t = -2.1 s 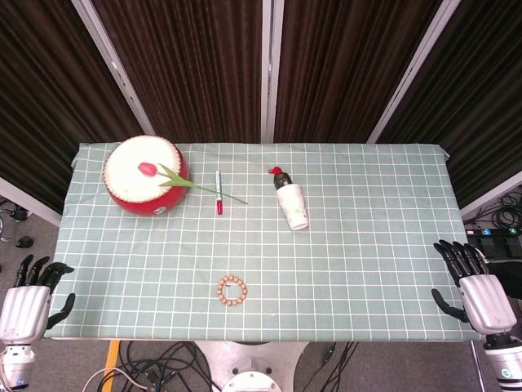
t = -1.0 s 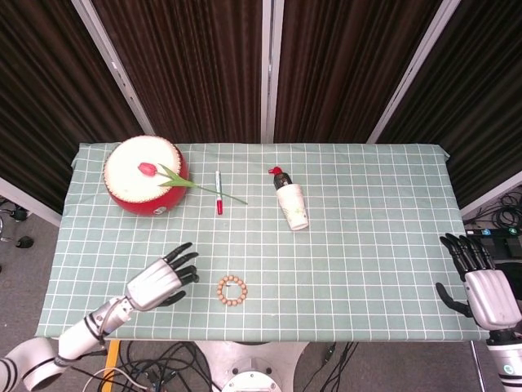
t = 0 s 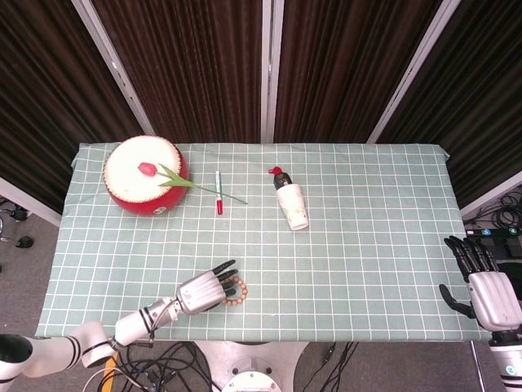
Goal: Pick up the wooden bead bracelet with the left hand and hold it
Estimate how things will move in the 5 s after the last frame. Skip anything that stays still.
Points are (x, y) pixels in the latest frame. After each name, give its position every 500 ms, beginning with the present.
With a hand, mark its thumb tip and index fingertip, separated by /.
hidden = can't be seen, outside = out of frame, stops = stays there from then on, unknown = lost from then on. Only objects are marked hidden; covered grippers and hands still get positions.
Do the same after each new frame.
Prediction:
wooden bead bracelet: (232, 290) (232, 290) (230, 289) (226, 283) (219, 272) (213, 257) (208, 253) (201, 253) (198, 252) (196, 252) (200, 253)
left robot hand: (220, 301)/(234, 292) (222, 300)/(233, 292) (222, 297)/(231, 289) (220, 289)/(225, 282) (214, 274)/(216, 270) (205, 252)/(214, 261) (201, 245)/(210, 259) (194, 246)/(202, 258) (192, 245)/(200, 256) (171, 229)/(194, 253) (194, 244)/(201, 257)
right robot hand: (441, 286)/(445, 238) (442, 287)/(445, 239) (442, 287)/(446, 239) (443, 287)/(448, 239) (445, 287)/(452, 239) (449, 286)/(457, 238) stops

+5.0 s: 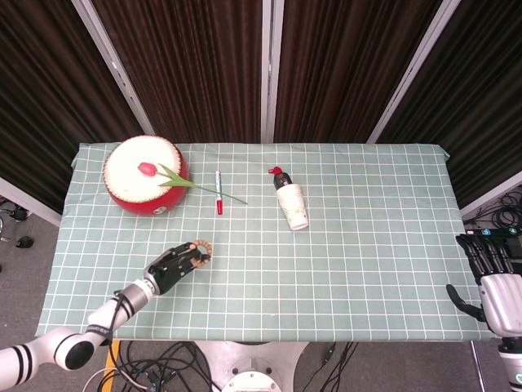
left robot hand: (194, 244)/(201, 257) (192, 245)/(202, 257) (194, 252)/(201, 261) (187, 248)/(194, 262) (192, 247)/(190, 270) (193, 252)/(187, 274) (191, 251)/(185, 274) (190, 252)/(187, 275) (186, 251)/(192, 275) stops
right robot hand: (449, 286)/(457, 237) (449, 287)/(457, 237) (450, 288)/(459, 238) (454, 286)/(463, 236) (461, 280)/(471, 230) stops

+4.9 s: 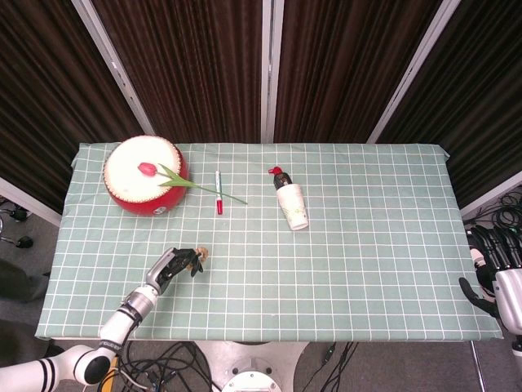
left robot hand: (194, 252)/(193, 275) (194, 252)/(190, 274) (193, 251)/(195, 274) (194, 254)/(202, 274) (193, 255)/(208, 272) (193, 252)/(205, 272) (196, 251)/(199, 274) stops

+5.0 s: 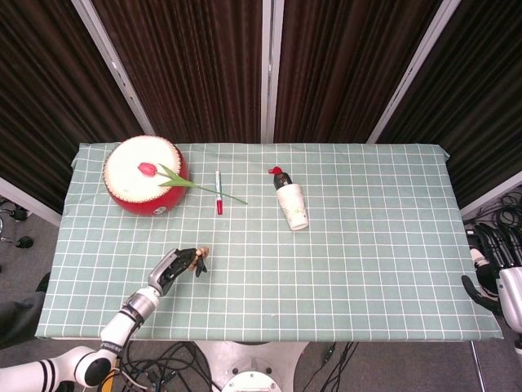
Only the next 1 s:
left robot hand: (193, 252)/(197, 276) (192, 255)/(203, 274) (192, 247)/(208, 265)

